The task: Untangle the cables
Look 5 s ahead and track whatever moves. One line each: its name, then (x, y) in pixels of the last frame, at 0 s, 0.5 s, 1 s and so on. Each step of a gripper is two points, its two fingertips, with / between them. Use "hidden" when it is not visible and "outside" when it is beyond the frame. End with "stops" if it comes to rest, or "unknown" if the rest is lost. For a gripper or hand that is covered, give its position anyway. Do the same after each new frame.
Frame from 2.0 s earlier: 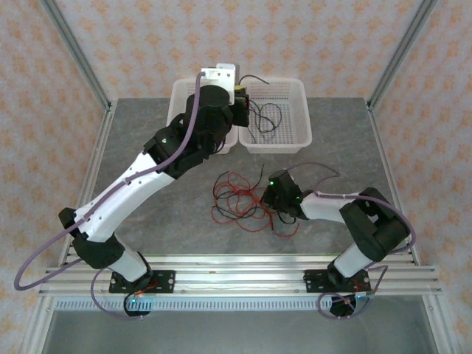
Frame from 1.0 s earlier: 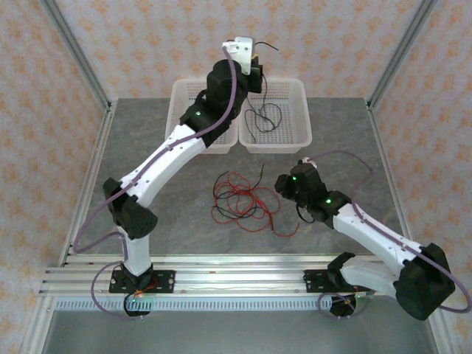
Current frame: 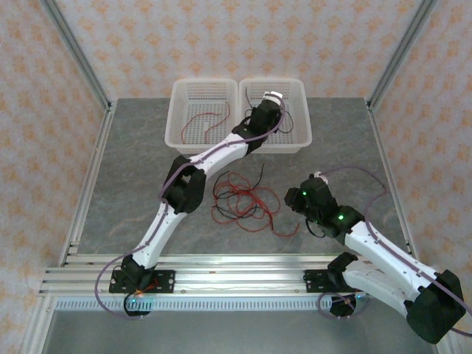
red cable: (256, 208) (256, 208) (256, 208) (256, 208) (256, 208) (256, 208) (256, 208) (256, 208) (254, 205) (253, 204) (248, 189)
robot's left gripper: (268, 108)/(268, 108) (262, 110)/(276, 116) (255, 99)/(278, 107) (231, 98)/(258, 102) (204, 131)/(228, 132) (196, 149)/(219, 149) (194, 150)/(217, 149) (194, 150)/(217, 149) (193, 151)/(216, 150) (191, 153)/(215, 151) (191, 156)/(214, 154)
robot's right gripper: (290, 194)/(298, 198) (289, 196)/(298, 199) (289, 197)/(298, 201) (286, 199)/(295, 203) (270, 212)/(279, 214) (264, 204)/(269, 205) (263, 204)/(267, 204) (263, 207)/(268, 207) (260, 205)/(264, 205) (263, 203)/(263, 203) (255, 172)/(255, 172)

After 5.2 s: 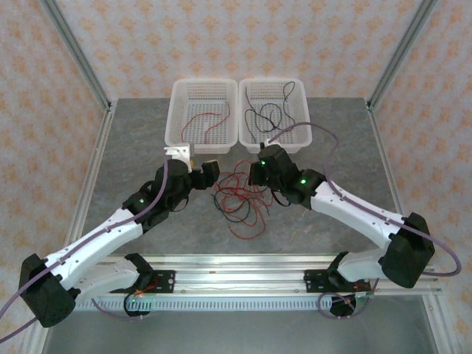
red cable: (246, 184) (247, 146) (244, 132) (242, 129) (245, 130) (249, 119) (254, 113) (259, 105) (250, 112) (250, 112) (256, 104)
black cable: (238, 198) (240, 195) (244, 178) (241, 177) (242, 178) (243, 178) (240, 183) (234, 193) stops
red cable: (243, 205) (244, 202) (248, 185) (249, 185) (250, 185) (250, 185) (250, 188) (251, 195) stops
black cable: (239, 198) (245, 198) (249, 184) (247, 184) (247, 184) (246, 185) (245, 190) (244, 200) stops
red cable: (237, 191) (239, 185) (242, 174) (241, 175) (244, 176) (244, 176) (243, 179) (239, 187) stops
robot's left gripper: (192, 162)/(214, 161) (191, 171)/(212, 170) (189, 171)/(210, 170) (224, 169)/(245, 182) (213, 152)/(237, 160) (224, 149)/(242, 156) (233, 159)/(233, 159) (222, 176)/(222, 176) (209, 155)/(233, 163) (223, 144)/(248, 155) (237, 153)/(237, 153)
robot's right gripper: (254, 168)/(254, 168) (255, 122)/(255, 122) (249, 97)/(249, 97) (250, 102)/(250, 102) (250, 105)/(250, 105) (254, 89)/(254, 89) (261, 83)/(261, 83) (276, 50)/(276, 50) (257, 78)/(257, 78) (257, 77)/(257, 77) (263, 72)/(263, 72)

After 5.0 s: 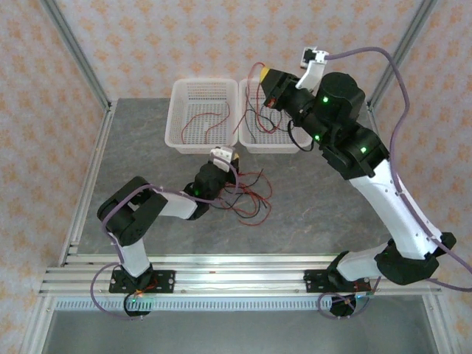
red cable: (256, 103) (237, 94) (215, 91) (211, 104) (206, 117) (204, 123) stops
robot's left gripper: (236, 154)/(236, 154) (221, 165)/(228, 167) (195, 147)/(222, 154) (174, 155)/(202, 161) (167, 157)/(194, 159) (166, 157)/(191, 157) (171, 168)/(192, 166) (184, 185)/(199, 182) (200, 206)/(213, 203) (208, 210)/(217, 207) (212, 207)/(220, 204)
robot's right gripper: (264, 71)/(264, 71) (277, 46)/(277, 46) (224, 56)/(224, 56) (202, 85)/(202, 85) (205, 110)/(205, 110) (203, 121)/(216, 119) (206, 108)/(222, 108) (220, 121)/(234, 120) (246, 146)/(259, 145) (252, 152)/(265, 151) (254, 154)/(267, 153)

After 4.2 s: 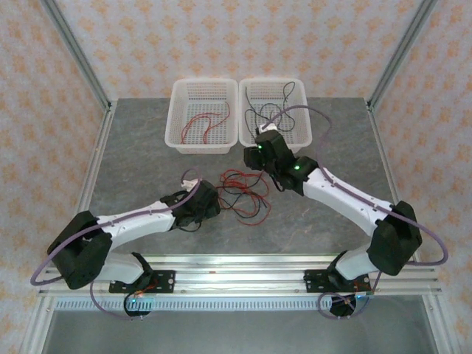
black cable: (231, 193) (231, 193) (231, 193) (231, 193) (232, 193) (233, 193) (231, 184) (229, 174) (229, 156) (230, 131) (253, 111)
robot's left gripper: (203, 209)/(215, 206) (209, 210)/(218, 207) (212, 206)/(220, 203) (211, 205)/(220, 202) (218, 197)/(218, 197) (214, 191)/(214, 191) (212, 176)/(212, 176) (216, 167)/(216, 167) (209, 140)/(209, 140) (209, 114)/(209, 114) (235, 91)/(235, 91)
robot's right gripper: (249, 151)/(262, 150) (253, 152)/(266, 151) (254, 154)/(267, 154) (254, 156)/(267, 155) (255, 157)/(268, 156) (256, 165)/(268, 165) (239, 184)/(248, 185) (230, 182)/(239, 184) (241, 188)/(248, 190) (247, 191)/(254, 193) (256, 179)/(266, 180)

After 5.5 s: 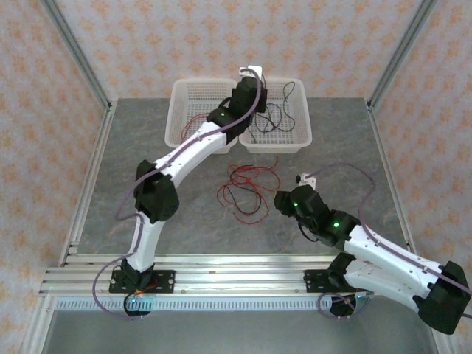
black cable: (262, 113) (265, 124) (265, 127) stops
red cable: (253, 190) (253, 190) (253, 190) (253, 190) (253, 190) (253, 190) (253, 190) (253, 191) (253, 189) (249, 181) (242, 179)
black cable: (243, 193) (243, 193) (243, 193) (243, 193) (243, 193) (243, 193) (243, 193) (243, 193) (243, 192) (244, 193) (245, 203)
robot's left gripper: (252, 87)/(252, 87) (262, 111)/(265, 112) (255, 103)/(276, 108) (248, 97)/(274, 102) (206, 117)/(230, 117) (193, 141)/(216, 141) (191, 145)/(214, 144) (190, 146)/(212, 144) (193, 150)/(213, 149) (214, 175)/(232, 178) (221, 169)/(239, 176)
robot's right gripper: (279, 194)/(288, 196) (279, 196)/(289, 198) (278, 197)/(288, 199) (274, 201)/(284, 203) (268, 209)/(277, 211) (264, 209)/(273, 211) (265, 210)/(273, 212) (271, 211)/(271, 211) (270, 202)/(270, 202) (265, 173)/(265, 173) (252, 165)/(252, 165)

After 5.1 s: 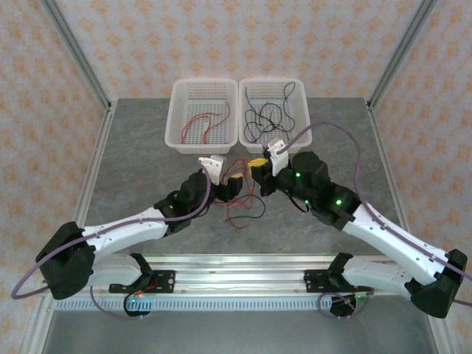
red cable: (240, 180) (243, 167) (254, 142) (288, 102) (266, 87) (233, 66) (206, 67) (198, 76) (192, 110) (194, 116) (197, 121)
black cable: (245, 206) (244, 206) (240, 195) (240, 197) stops
robot's left gripper: (221, 167)/(240, 174) (216, 176)/(232, 181) (215, 182)/(229, 185) (210, 186)/(223, 189) (210, 172)/(234, 178) (194, 166)/(219, 173) (187, 172)/(209, 179) (181, 176)/(202, 181) stops
robot's right gripper: (250, 164)/(250, 164) (257, 145)/(257, 145) (282, 111)/(282, 111) (327, 75)/(327, 75) (305, 40)/(305, 40) (254, 14)/(254, 14) (217, 12)/(217, 12) (204, 43)/(204, 43) (206, 86)/(206, 86) (216, 105)/(216, 105) (223, 122)/(223, 122)

